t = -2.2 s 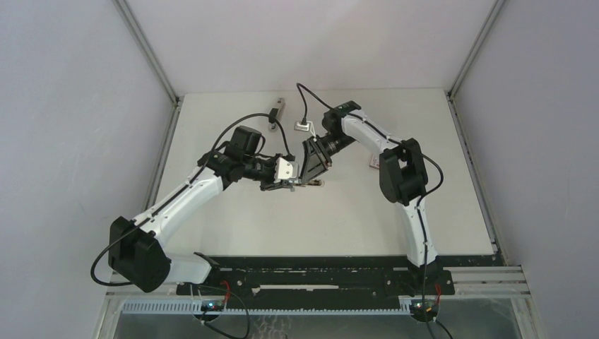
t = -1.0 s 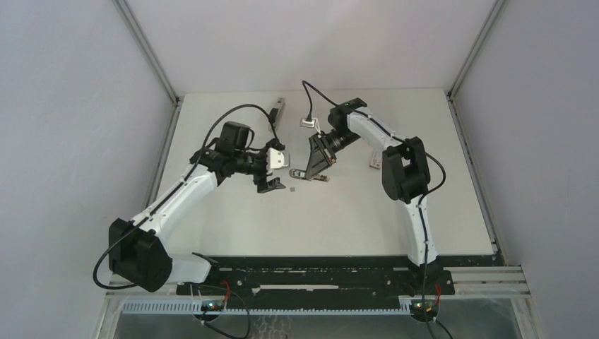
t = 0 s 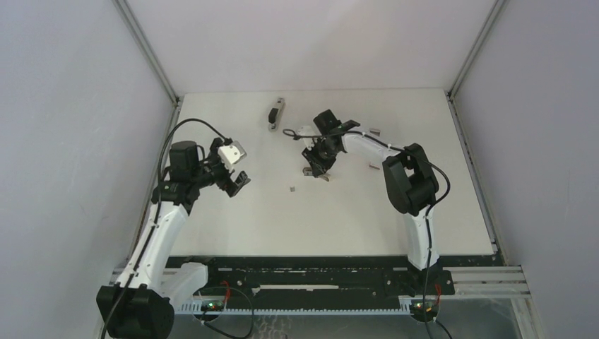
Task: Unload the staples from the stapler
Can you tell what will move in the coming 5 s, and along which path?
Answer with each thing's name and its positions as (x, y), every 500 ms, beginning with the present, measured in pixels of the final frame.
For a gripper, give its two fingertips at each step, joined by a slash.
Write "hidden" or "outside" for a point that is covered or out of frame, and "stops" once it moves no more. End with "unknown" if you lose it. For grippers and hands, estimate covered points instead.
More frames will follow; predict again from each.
small beige and metal stapler: (316, 174) (311, 174) hidden (303, 166) (294, 180) (290, 188) (288, 190) (285, 190) (282, 191) (261, 186) (243, 182)
robot's left gripper: (234, 157)/(250, 179) (226, 157)/(245, 177) (226, 157)/(245, 177) (234, 157)/(250, 180) (254, 162)/(264, 190) (277, 175)/(278, 203) (279, 181)/(279, 202) (280, 186)/(280, 194) (272, 190)/(273, 198) (240, 192)/(241, 200) (217, 195)/(218, 202)
robot's right gripper: (315, 175)/(317, 171) (310, 173)/(312, 167) (306, 166)/(308, 161) (303, 165)/(305, 160) (291, 180)/(293, 177) (287, 192)/(288, 190) (285, 193)/(286, 191) (285, 194)/(286, 192) (285, 191)/(289, 187) (302, 173)/(308, 169) (305, 173)/(311, 169)

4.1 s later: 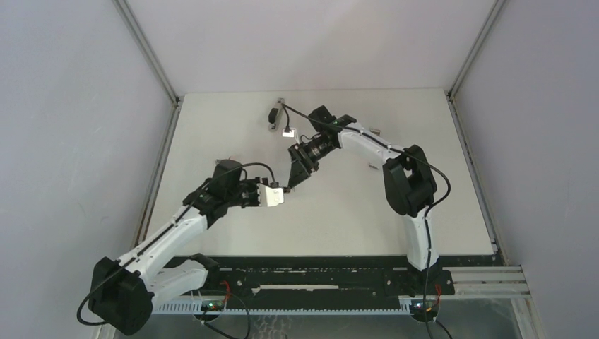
small beige and metal stapler: (273, 188) (256, 185) (239, 181) (221, 177) (222, 172) (224, 168) stops
robot's left gripper: (264, 186)/(265, 194) (231, 199)/(232, 206) (216, 192)/(217, 199) (212, 180)/(214, 186) (214, 175)/(216, 181) (217, 169)/(220, 174) (218, 169)/(221, 175) (218, 176)/(222, 183) (217, 175)/(223, 185) (214, 169)/(223, 183) (214, 169)/(222, 181)
robot's right gripper: (290, 186)/(294, 182) (304, 172)/(310, 168) stops

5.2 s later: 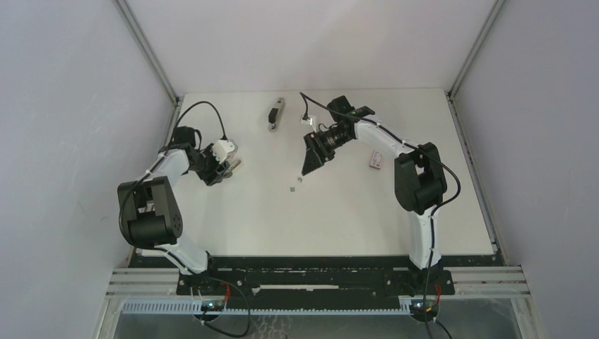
robot's left gripper: (214, 170)/(221, 180) (214, 169)/(221, 179) (212, 166)/(220, 175) (211, 167)/(218, 175) (212, 168)/(219, 177) (214, 170)/(219, 177) (218, 170)/(223, 177) (224, 171)/(226, 175) (227, 173)/(229, 177) (224, 163)/(230, 172) (217, 147)/(230, 165)
robot's right gripper: (302, 174)/(308, 169) (302, 174)/(308, 169) (302, 174)/(308, 169) (302, 174)/(308, 169) (302, 174)/(308, 169) (302, 174)/(308, 169) (302, 174)/(308, 169) (302, 174)/(308, 169) (302, 174)/(308, 169) (304, 173)/(310, 168) (306, 168)/(316, 160)

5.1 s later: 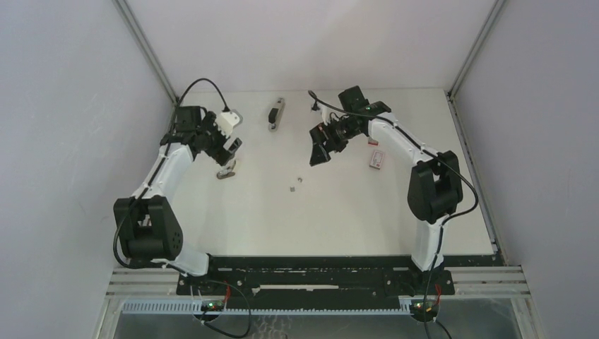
large grey and black stapler: (276, 113) (276, 113) (276, 113) (276, 113) (276, 113) (276, 113) (276, 113) (277, 113) (279, 124) (293, 139) (296, 142)
robot's left gripper: (217, 138)/(234, 156) (226, 91)/(249, 102) (251, 93)/(273, 100) (265, 110)/(283, 114) (267, 115)/(281, 118) (269, 113)/(279, 115) (268, 117)/(279, 119) (271, 117)/(277, 118) (273, 127)/(279, 127) (287, 145)/(294, 145) (296, 151)/(307, 150)
robot's right gripper: (312, 163)/(324, 152) (347, 135)/(369, 124) (360, 126)/(383, 118) (356, 129)/(375, 121) (353, 131)/(370, 124) (352, 131)/(368, 125) (351, 131)/(366, 125) (350, 131)/(365, 125) stops

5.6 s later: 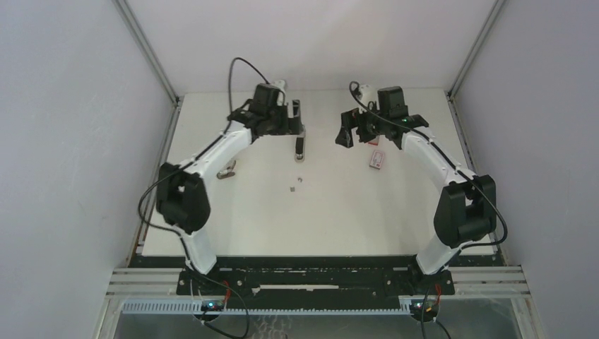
large grey and black stapler: (299, 143) (299, 143) (299, 143) (299, 143) (299, 143) (300, 144) (302, 147) (305, 154) (301, 159) stops
robot's left gripper: (279, 130)/(302, 129) (203, 130)/(232, 133) (195, 162)/(223, 169) (196, 161)/(224, 169) (194, 159)/(223, 166) (193, 159)/(222, 166) (193, 159)/(222, 166) (196, 159)/(224, 166) stops
robot's right gripper: (336, 141)/(355, 132) (307, 140)/(328, 127) (291, 136)/(313, 124) (289, 152)/(308, 140) (294, 149)/(306, 142) (298, 147)/(304, 144) (306, 150)/(311, 147) (314, 159)/(317, 154) (309, 158)/(311, 151) (306, 173)/(310, 161) (297, 184)/(304, 175)

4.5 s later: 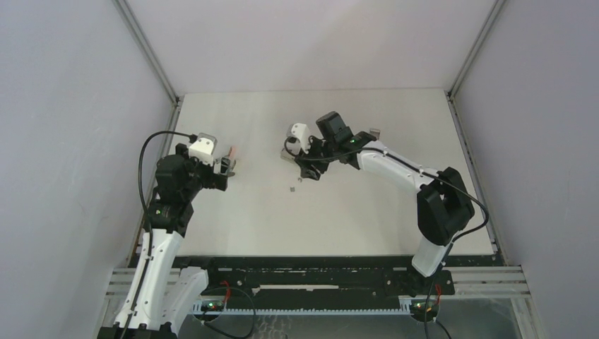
robot's right gripper: (303, 175)/(307, 162) (297, 183)/(304, 175) (299, 173)/(302, 171) (300, 178)/(302, 177) (300, 179)/(302, 178) (299, 180)/(301, 179) (299, 182)/(301, 180) (296, 181)/(297, 179) (294, 180)/(295, 178) (295, 177)/(296, 175) (294, 175)/(295, 173)

